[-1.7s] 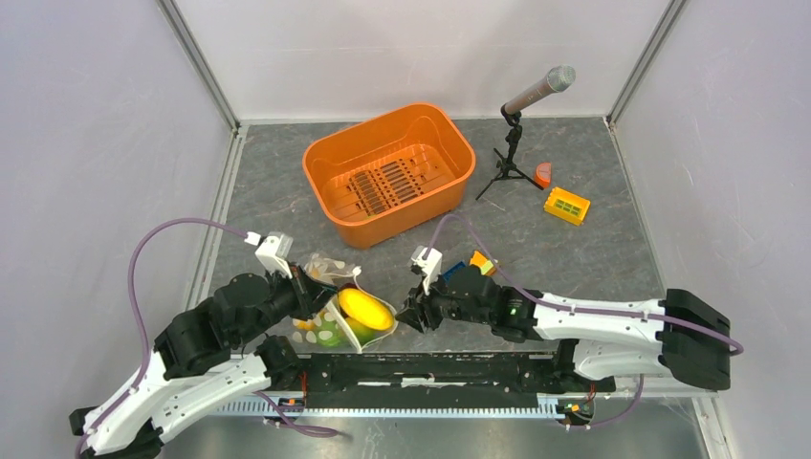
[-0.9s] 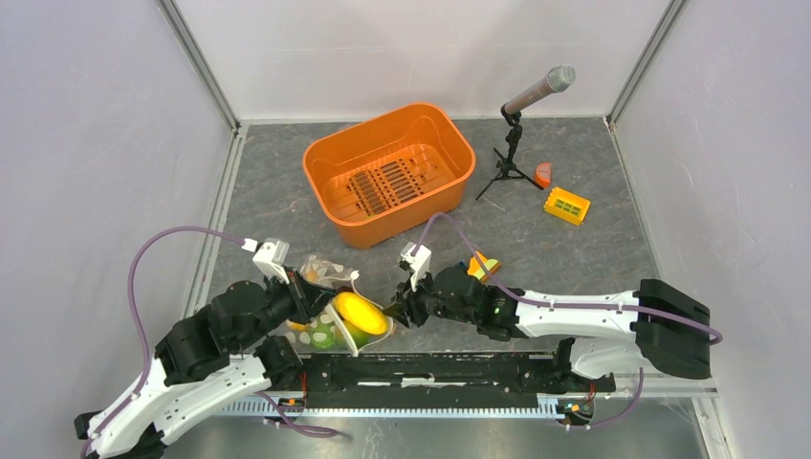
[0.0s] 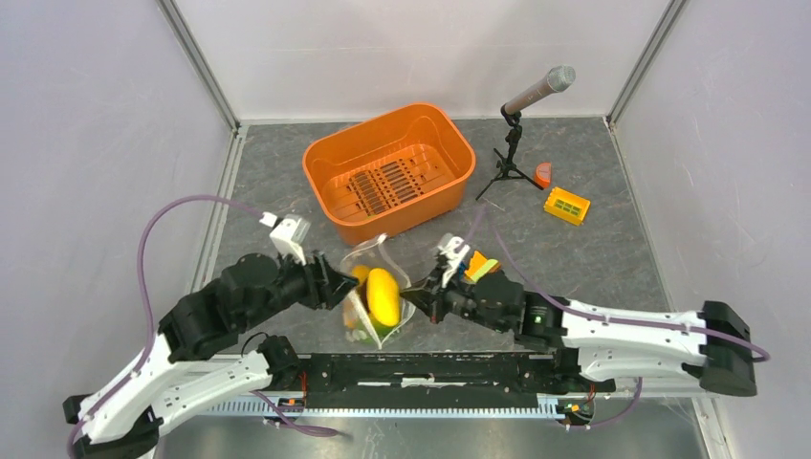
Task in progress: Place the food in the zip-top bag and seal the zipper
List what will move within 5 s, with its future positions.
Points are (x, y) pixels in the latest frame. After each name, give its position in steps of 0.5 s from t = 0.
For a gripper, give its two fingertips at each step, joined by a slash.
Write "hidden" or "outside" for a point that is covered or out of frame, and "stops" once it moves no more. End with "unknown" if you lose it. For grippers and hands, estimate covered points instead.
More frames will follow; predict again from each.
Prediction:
clear polka-dot zip-top bag: (376, 295) (397, 280) (418, 264) (419, 262) (418, 262) (418, 263) (417, 266) (415, 269) (396, 282) (386, 286) (385, 288)
long yellow toy fruit: (383, 297) (398, 270) (414, 243) (416, 241) (416, 242) (415, 244) (413, 250) (410, 257) (395, 271) (384, 277) (383, 278)
green toy fruit: (378, 322) (393, 299) (409, 276) (411, 274) (411, 274) (410, 276) (406, 281) (401, 286) (375, 296) (367, 302) (367, 304)
dark red toy fruit: hidden hidden (437, 266) (437, 266) (437, 266) (437, 267) (434, 270) (430, 276) (409, 294) (398, 302) (399, 302)
robot's left gripper: (339, 274)/(358, 279) (348, 266)/(376, 282) (361, 271)/(384, 291) (380, 281)/(402, 305) (376, 267)/(405, 285) (386, 271)/(405, 283) (391, 275)/(391, 275) (389, 269)/(389, 269) (369, 273)/(369, 273) (364, 280)/(364, 280) (365, 282)/(365, 282)
robot's right gripper: (401, 290)/(401, 290) (422, 263)/(422, 263) (426, 247)/(426, 247) (430, 240)/(430, 240) (427, 244)/(427, 244) (426, 246)/(426, 246) (423, 249)/(424, 248) (435, 232)/(454, 217) (467, 234)/(491, 218) (458, 250)/(474, 230) (446, 286)/(456, 259)

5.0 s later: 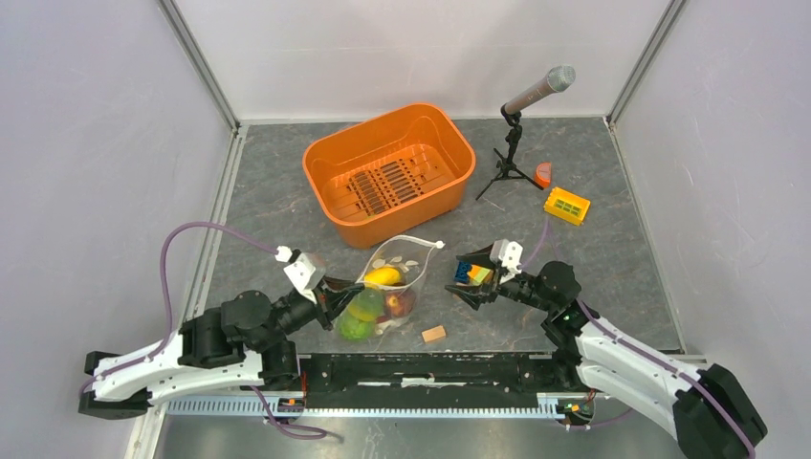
clear polka-dot zip-top bag: (385, 288) (383, 290) (381, 291) (387, 290) (399, 287) (411, 285) (415, 277) (413, 265) (411, 270) (408, 281) (405, 289)
long yellow toy fruit: (383, 278) (380, 279) (378, 280) (385, 277) (399, 272) (413, 267) (418, 257) (418, 245) (415, 251) (411, 264) (410, 273)
green toy fruit: (367, 304) (365, 307) (363, 309) (370, 307) (384, 303) (397, 299) (400, 288) (394, 275) (389, 281) (383, 295) (378, 305)
dark red toy fruit: (399, 302) (397, 303) (396, 304) (404, 301) (418, 294) (433, 287) (437, 277) (434, 267) (429, 275) (423, 290) (419, 301)
robot's left gripper: (364, 283)/(364, 283) (358, 288)/(358, 288) (354, 289)/(354, 289) (350, 289)/(350, 289) (338, 284)/(338, 284) (309, 256)/(338, 276) (352, 236)/(386, 266) (353, 231)/(385, 263) (378, 226)/(409, 261) (406, 247)/(421, 267) (409, 254)/(423, 294)
robot's right gripper: (445, 286)/(455, 258) (432, 274)/(437, 249) (425, 265)/(425, 253) (424, 254)/(424, 254) (441, 249)/(441, 249) (447, 245)/(447, 245) (435, 232)/(435, 232) (434, 229)/(434, 229) (418, 254)/(418, 254) (419, 265)/(419, 265) (422, 274)/(422, 274)

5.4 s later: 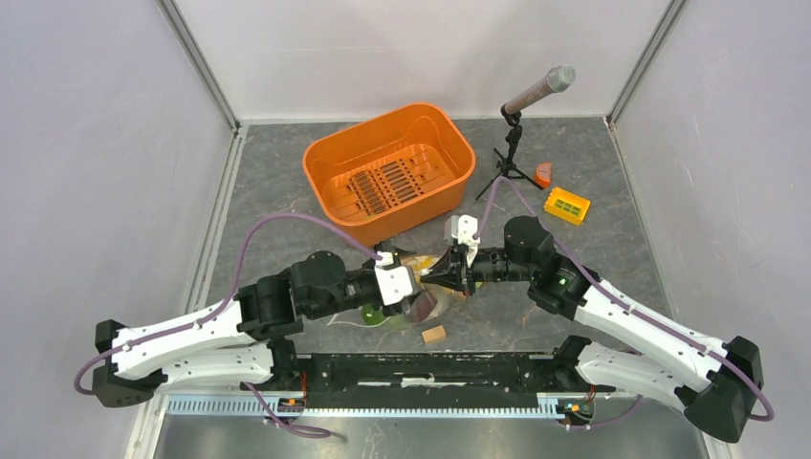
clear polka-dot zip-top bag: (404, 290) (403, 292) (403, 292) (402, 298) (402, 305) (405, 306) (409, 307) (414, 294) (427, 277) (439, 261) (450, 245)
long yellow toy fruit: (413, 273) (413, 273) (413, 273) (410, 278) (411, 285) (415, 288) (418, 289) (419, 275) (430, 259) (448, 245) (467, 230)
green toy fruit: (376, 308) (376, 308) (376, 306) (378, 313) (381, 318) (385, 319) (387, 319) (389, 307) (402, 289) (418, 268) (434, 247)
dark red toy fruit: (419, 302) (417, 302) (416, 301) (413, 305) (415, 309) (419, 309) (422, 309) (425, 297) (439, 280) (454, 265) (467, 251)
multicolored toy brick stack: (471, 271) (471, 271) (471, 271) (471, 271) hidden hidden hidden (475, 270) (478, 270) (486, 269) (496, 267)
robot's left gripper: (416, 253)/(426, 288) (425, 264)/(428, 279) (428, 270)/(428, 273) (414, 269)/(415, 272) (416, 273)/(417, 276) (422, 277)/(422, 280) (420, 278)/(420, 281) (397, 279)/(398, 282) (378, 276)/(380, 279) (373, 273)/(375, 276) (345, 251)/(375, 281)
robot's right gripper: (420, 278)/(420, 278) (421, 280)/(421, 280) (422, 276)/(422, 276) (428, 263)/(428, 263) (427, 284)/(432, 253) (426, 287)/(426, 273) (425, 278)/(425, 278) (440, 251)/(440, 251) (461, 233)/(461, 233) (473, 228)/(473, 228) (477, 222)/(477, 222)

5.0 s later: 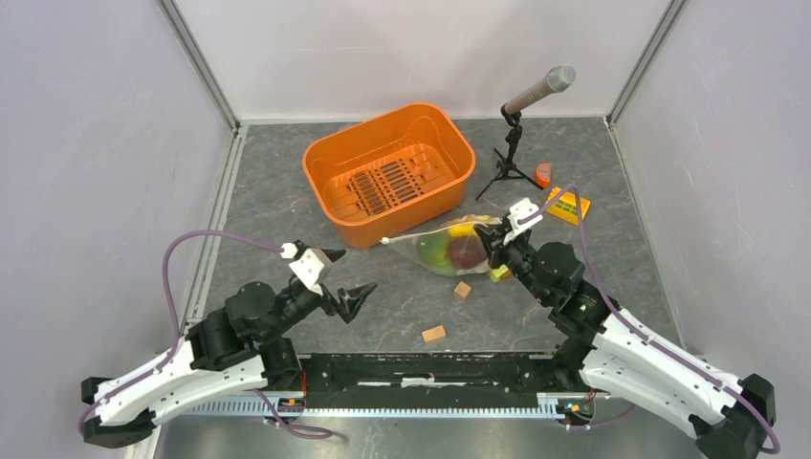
clear polka-dot zip-top bag: (450, 246) (439, 249) (429, 271) (432, 273) stops
long yellow toy fruit: (466, 231) (454, 234) (443, 258) (447, 261) (451, 263) stops
green toy fruit: (433, 247) (424, 250) (412, 256) stops
dark red toy fruit: (466, 251) (450, 259) (431, 283) (431, 287) stops
robot's left gripper: (347, 251)/(376, 281) (327, 248)/(360, 271) (312, 247)/(346, 266) (309, 249)/(343, 267) (312, 253)/(346, 269) (310, 258)/(346, 269) (317, 255)/(355, 266) (303, 229)/(343, 235) (289, 222)/(324, 214) (275, 222)/(308, 207) (263, 233)/(295, 214)
robot's right gripper: (476, 224)/(476, 224) (463, 197)/(463, 197) (434, 316)/(430, 289) (434, 272)/(440, 260) (448, 305)/(453, 297) (486, 241)/(520, 231) (520, 245)/(560, 246) (529, 242)/(569, 249) (512, 244)/(551, 246) (534, 220)/(570, 226) (535, 220)/(571, 225)

